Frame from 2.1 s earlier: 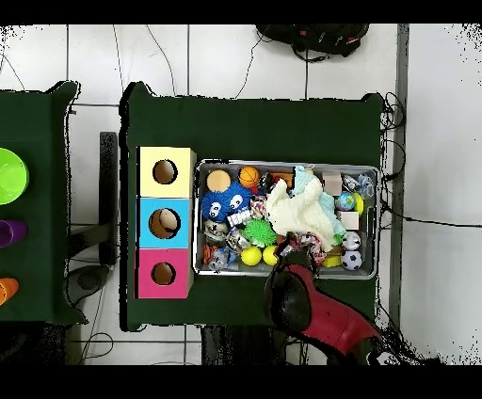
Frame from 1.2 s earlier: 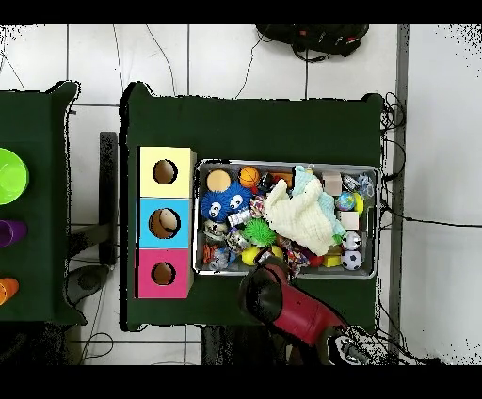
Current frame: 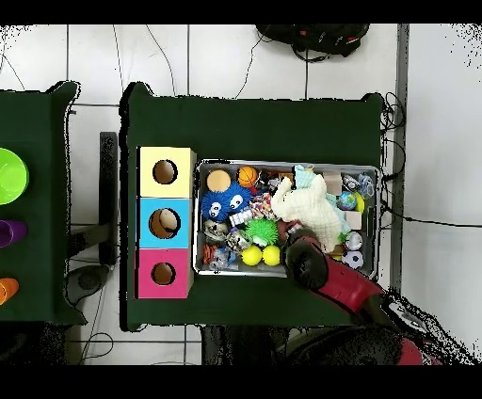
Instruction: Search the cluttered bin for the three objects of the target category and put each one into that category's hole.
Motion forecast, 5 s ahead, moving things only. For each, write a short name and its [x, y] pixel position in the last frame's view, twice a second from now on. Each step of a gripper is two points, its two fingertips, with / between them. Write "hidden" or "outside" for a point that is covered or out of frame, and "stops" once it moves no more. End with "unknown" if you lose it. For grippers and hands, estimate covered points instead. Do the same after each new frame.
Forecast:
cream cloth: [309, 212] [309, 212] [308, 211] [307, 209] [307, 209] [306, 208] [306, 204] [315, 202] [318, 202] [318, 202] [331, 200]
gripper: [296, 221]/[305, 230] [295, 220]/[304, 228] [293, 220]/[303, 228] [284, 216]/[294, 224] [285, 215]/[295, 223] [286, 215]/[296, 223] [287, 210]/[297, 220] [308, 209]/[317, 219] [310, 209]/[319, 220] [310, 209]/[319, 220] [329, 210]/[337, 221]

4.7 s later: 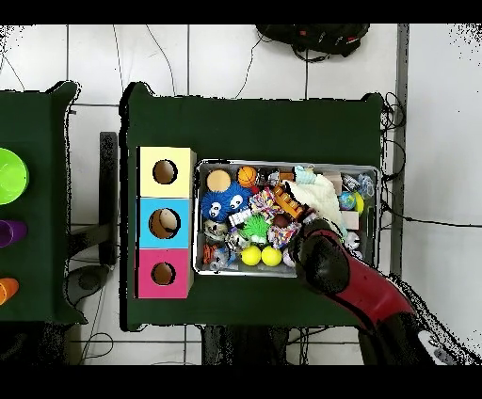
cream cloth: [319, 201] [338, 200] [347, 201] [348, 202] stops
light blue cloth: [319, 199] [317, 199] [316, 200] [313, 197] [307, 195] [302, 193] [303, 195] [303, 199] [305, 200] [309, 201] [315, 213]
multicolored patterned cloth: [283, 235] [283, 235] [282, 235] [282, 235] hidden hidden [281, 238] [281, 242] [283, 247] stops
gripper: [313, 208]/[322, 219] [346, 217]/[353, 228] [360, 226]/[366, 237] [335, 216]/[342, 226] [283, 196]/[292, 206] [281, 197]/[291, 207] [289, 204]/[298, 214] [286, 216]/[295, 225] [298, 224]/[299, 225] [312, 230]/[312, 230] [327, 236]/[327, 236]

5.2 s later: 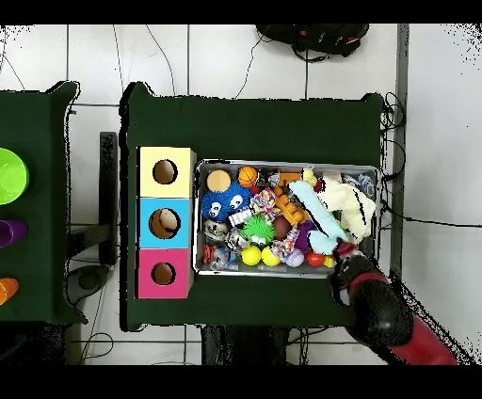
light blue cloth: [319, 220] [361, 254] [360, 247] [359, 241] [361, 231] [363, 230] [364, 234] stops
gripper: [344, 244]/[344, 244] [386, 274]/[386, 274] [390, 260]/[390, 260] [375, 247]/[377, 251] [364, 236]/[372, 248] [353, 227]/[363, 238] [292, 191]/[303, 201] [289, 190]/[299, 200] [301, 200]/[311, 210] [296, 210]/[306, 219] [280, 222]/[290, 231]

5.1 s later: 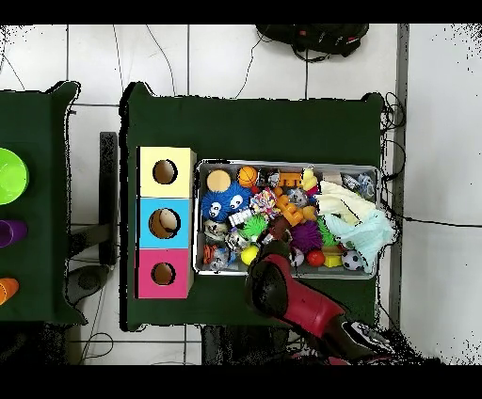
gripper: [276, 224]/[287, 232] [276, 222]/[287, 230] [279, 224]/[290, 231] [279, 225]/[291, 232] [284, 227]/[294, 235] [282, 230]/[293, 237] [282, 230]/[293, 238] [282, 230]/[293, 238] [285, 234]/[289, 236] [285, 234]/[289, 236] [282, 239]/[285, 242]

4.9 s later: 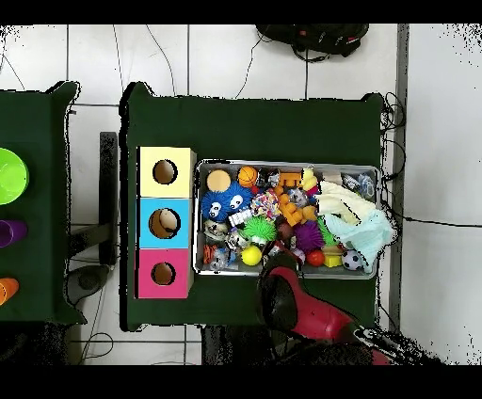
multicolored patterned cloth: [280, 247] [276, 248] hidden [275, 249] [275, 249] [275, 249] [275, 249] [275, 249] [274, 251] [271, 255] [271, 256]
gripper: [284, 237]/[287, 240] [275, 242]/[275, 242] [278, 227]/[278, 227] [316, 222]/[316, 222] [357, 218]/[360, 227] [344, 209]/[350, 222] [315, 198]/[322, 210] [299, 196]/[306, 207] [293, 200]/[301, 210] [284, 207]/[293, 216] [290, 220]/[298, 228]

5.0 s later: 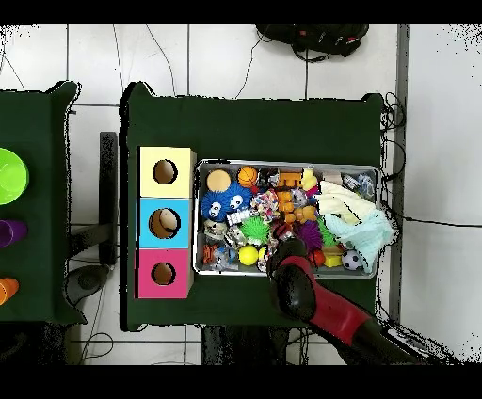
multicolored patterned cloth: [270, 256] [277, 257] [279, 257] [279, 257] [279, 255] [280, 253] [281, 254] [281, 253] stops
gripper: [288, 215]/[296, 224] [292, 230]/[300, 238] [290, 233]/[298, 241] [289, 233]/[297, 242] [290, 245]/[297, 254] [284, 245]/[292, 254] [287, 239]/[294, 248] [295, 241]/[302, 250] [299, 241]/[305, 252] [300, 238]/[308, 249] [323, 226]/[331, 238]

